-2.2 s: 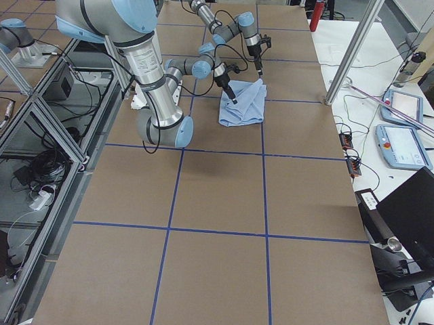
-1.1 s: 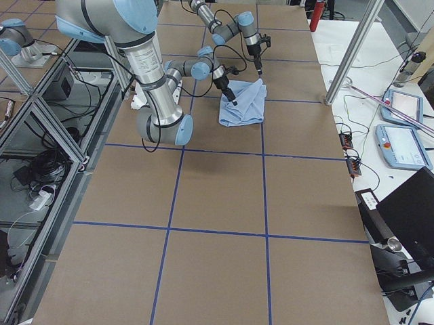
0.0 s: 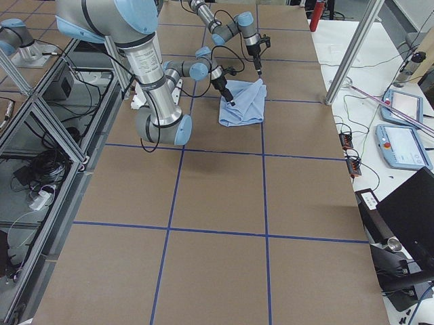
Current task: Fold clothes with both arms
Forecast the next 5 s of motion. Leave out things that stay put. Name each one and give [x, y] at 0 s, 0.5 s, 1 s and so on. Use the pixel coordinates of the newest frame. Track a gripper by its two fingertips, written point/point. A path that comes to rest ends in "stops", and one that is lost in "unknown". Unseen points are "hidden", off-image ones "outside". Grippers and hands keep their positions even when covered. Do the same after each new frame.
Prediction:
robot's right gripper: [229, 102]/[234, 106] [230, 104]/[234, 107] [233, 105]/[235, 106] [242, 105]/[242, 105] [256, 109]/[256, 109] [267, 104]/[270, 107] [262, 94]/[267, 100] [244, 92]/[249, 98] [238, 97]/[242, 101] [233, 98]/[237, 102] [232, 100]/[236, 104]

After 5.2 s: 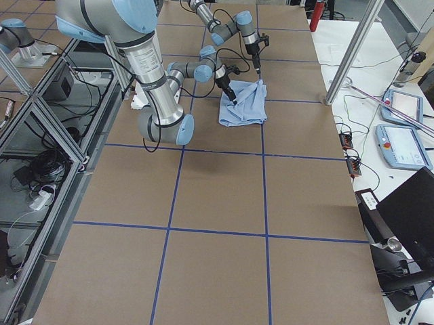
robot's left gripper: [259, 68]/[259, 74] [259, 68]/[259, 74] [259, 68]/[259, 74] [259, 68]/[258, 74] [259, 68]/[258, 74] [259, 68]/[258, 74] [258, 69]/[258, 75] [258, 77]/[259, 83] [256, 83]/[257, 89] [263, 83]/[264, 85] [266, 82]/[268, 84]
robot's right gripper: [232, 101]/[236, 104] [231, 101]/[234, 104] [231, 103]/[233, 105] [238, 105]/[238, 105] [253, 107]/[253, 107] [266, 111]/[267, 111] [273, 107]/[274, 109] [280, 90]/[285, 99] stops

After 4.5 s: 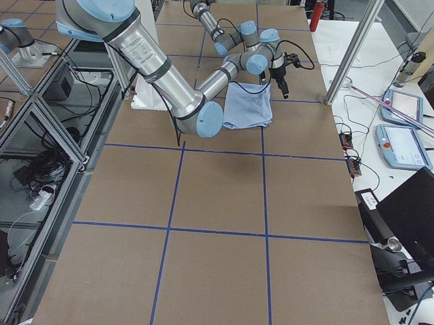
light blue shirt: [248, 106] [248, 106] [248, 106] [248, 106] [248, 106] [250, 103] [254, 100] stops
robot's left gripper: [263, 82]/[265, 84] [267, 82]/[268, 84] [267, 84]/[269, 87] [265, 84]/[267, 87] [264, 87]/[264, 88] [270, 83]/[270, 83] [275, 79]/[275, 79] [272, 69]/[274, 74] [269, 31]/[266, 39] outside/[262, 4] outside
robot's right gripper: [280, 89]/[286, 98] [280, 89]/[286, 98] [280, 89]/[286, 99] [280, 89]/[286, 99] [280, 90]/[286, 99] [280, 90]/[286, 100] [280, 91]/[285, 101] [280, 92]/[285, 103] [290, 110]/[297, 124] [292, 145]/[304, 162] [248, 189]/[256, 211]

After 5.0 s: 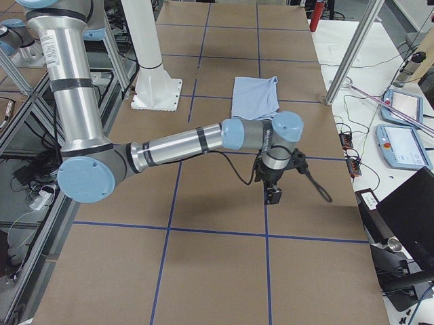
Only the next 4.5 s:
robot's left gripper: outside outside outside outside outside stops
robot's right gripper: [252, 186]/[260, 208] [213, 207]/[217, 231] [211, 208]/[216, 231] [214, 207]/[220, 230] [214, 205]/[215, 229] [215, 208]/[215, 231] [215, 208]/[215, 231] [216, 207]/[216, 230] [217, 206]/[217, 229] [218, 204]/[219, 227]

